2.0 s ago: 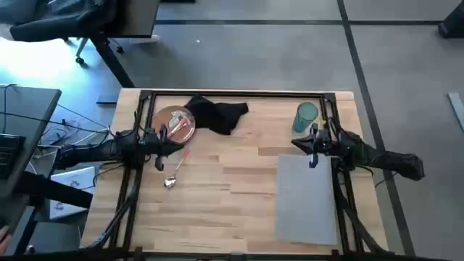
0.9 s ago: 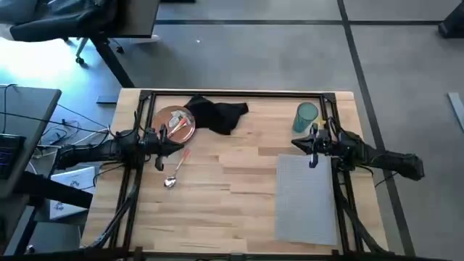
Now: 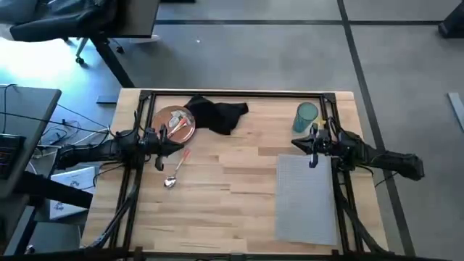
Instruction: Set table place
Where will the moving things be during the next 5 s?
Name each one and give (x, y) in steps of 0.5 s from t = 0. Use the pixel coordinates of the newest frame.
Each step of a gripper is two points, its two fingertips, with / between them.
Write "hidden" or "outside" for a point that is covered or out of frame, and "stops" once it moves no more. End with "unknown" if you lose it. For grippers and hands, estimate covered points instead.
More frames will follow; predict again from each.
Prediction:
grey placemat: (306, 199) (306, 199) (306, 199) (306, 199) (306, 199) (306, 199) (301, 198) (279, 194) (262, 188) stops
left gripper: (184, 146)/(184, 145) (184, 146)/(184, 145) (181, 141)/(181, 140) (207, 151)/(207, 149) (245, 166)/(246, 165) (275, 179)/(275, 177) (275, 183)/(275, 180) (255, 182)/(256, 180) (237, 176)/(238, 174) stops
right gripper: (291, 142)/(291, 141) (291, 142)/(291, 141) (291, 142)/(291, 141) (291, 142)/(291, 141) (291, 142)/(291, 141) (291, 142)/(291, 141) (290, 144)/(290, 142) (287, 151)/(287, 149) (275, 163)/(275, 161) (246, 173)/(246, 165) (241, 178)/(241, 172)

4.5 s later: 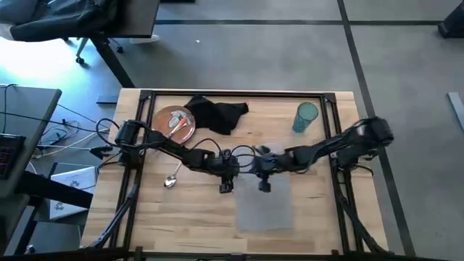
grey placemat: (263, 188) (263, 187) (263, 187) (266, 168) (260, 159) (259, 157) (258, 156) (257, 156) (252, 154) (246, 153) (244, 157)
left gripper: (239, 175)/(239, 173) (238, 175)/(238, 173) (238, 175)/(238, 173) (238, 177)/(239, 165) (237, 177)/(238, 165) (237, 177)/(237, 165) (238, 177)/(238, 166) (238, 178)/(239, 166) (238, 178)/(239, 166) (237, 181)/(239, 169) (238, 186)/(240, 175)
right gripper: (246, 173)/(246, 165) (241, 178)/(241, 172) (236, 183)/(235, 179) (241, 181)/(241, 179) (251, 173)/(252, 171) (257, 177)/(257, 169) (252, 177)/(253, 171) (250, 175)/(250, 172) (249, 174)/(249, 172) (250, 172)/(250, 169) (252, 179)/(252, 177)

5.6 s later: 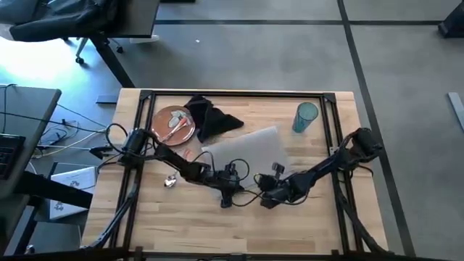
grey placemat: (248, 164) (258, 167) (269, 171) (279, 174) (283, 177) (283, 177) (292, 172) (302, 173) (283, 180) (276, 181) (279, 184)
left gripper: (244, 191)/(245, 183) (247, 187)/(248, 181) (250, 182)/(251, 178) (254, 178)/(254, 175) (254, 179)/(254, 177) (254, 179)/(254, 177) (252, 179)/(252, 177) (252, 180)/(252, 178) (254, 183)/(256, 179) (251, 185)/(252, 181) (243, 190)/(244, 188)
right gripper: (257, 190)/(258, 187) (258, 191)/(259, 187) (258, 192)/(261, 186) (259, 193)/(262, 186) (255, 188)/(258, 180) (254, 181)/(254, 178) (268, 180)/(268, 178) (278, 179)/(278, 176) (262, 183)/(263, 179) (266, 179)/(266, 176) (294, 177)/(294, 174)

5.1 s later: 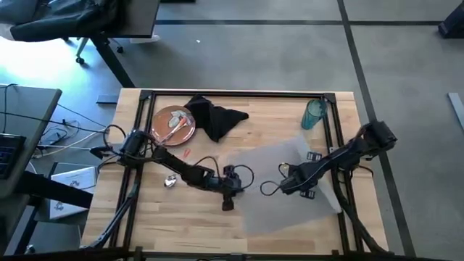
grey placemat: (280, 184) (260, 184) (262, 185) (262, 186) (257, 189) (253, 191) stops
left gripper: (241, 191)/(242, 189) (225, 188)/(225, 186) (222, 191)/(223, 189) (219, 195)/(219, 193) (212, 200)/(213, 198) (205, 206)/(207, 203) (201, 209)/(204, 202) (206, 190)/(208, 178) (215, 162)/(215, 149) (226, 148)/(222, 138) (223, 145)/(222, 143)
right gripper: (299, 176)/(299, 174) (286, 177)/(286, 175) (294, 177)/(294, 175) (298, 181)/(298, 178) (294, 188)/(294, 186) (290, 196)/(290, 193) (285, 201)/(285, 194) (278, 190)/(278, 178) (271, 174)/(273, 162) (271, 169)/(275, 158) (270, 169)/(273, 158)

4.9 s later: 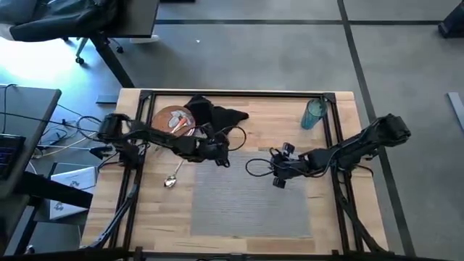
black cloth napkin: (215, 118) (226, 142) (229, 149) (229, 149) (230, 148) (239, 137) (245, 121) (247, 113) (247, 120) (246, 152) (246, 176)
left gripper: (225, 141)/(224, 138) (213, 162)/(213, 160) (210, 169)/(209, 167) (210, 169)/(209, 167) (209, 162)/(208, 160) (190, 119)/(189, 117) (179, 89)/(178, 87) (185, 82)/(184, 80) (189, 109)/(189, 107) (192, 169)/(192, 167) (198, 203)/(198, 201)
right gripper: (271, 168)/(275, 157) (266, 170)/(268, 159) (263, 165)/(264, 156) (260, 155)/(260, 151) (262, 147)/(262, 145) (290, 117)/(290, 115) (309, 93)/(310, 91) (310, 90)/(311, 88) (307, 115)/(308, 113) (299, 169)/(299, 167) (295, 203)/(295, 201)

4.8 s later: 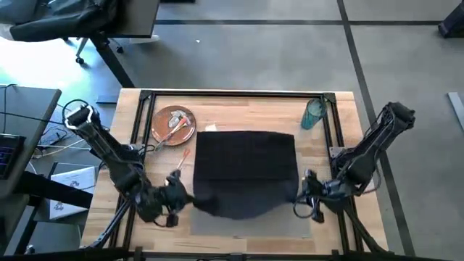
black cloth napkin: (246, 174) (247, 179) (246, 163) (247, 158) stops
left gripper: (196, 201)/(196, 199) (200, 207)/(200, 204) (202, 167)/(201, 165) (202, 151)/(202, 149) (202, 147)/(201, 145) (198, 151)/(191, 144) (204, 149)/(201, 141) (207, 148)/(204, 141) (210, 147)/(208, 142) (213, 146)/(211, 143) (215, 141)/(213, 136)
right gripper: (295, 201)/(295, 199) (294, 207)/(294, 205) (296, 165)/(297, 163) (291, 149)/(293, 146) (289, 144)/(291, 141) stops

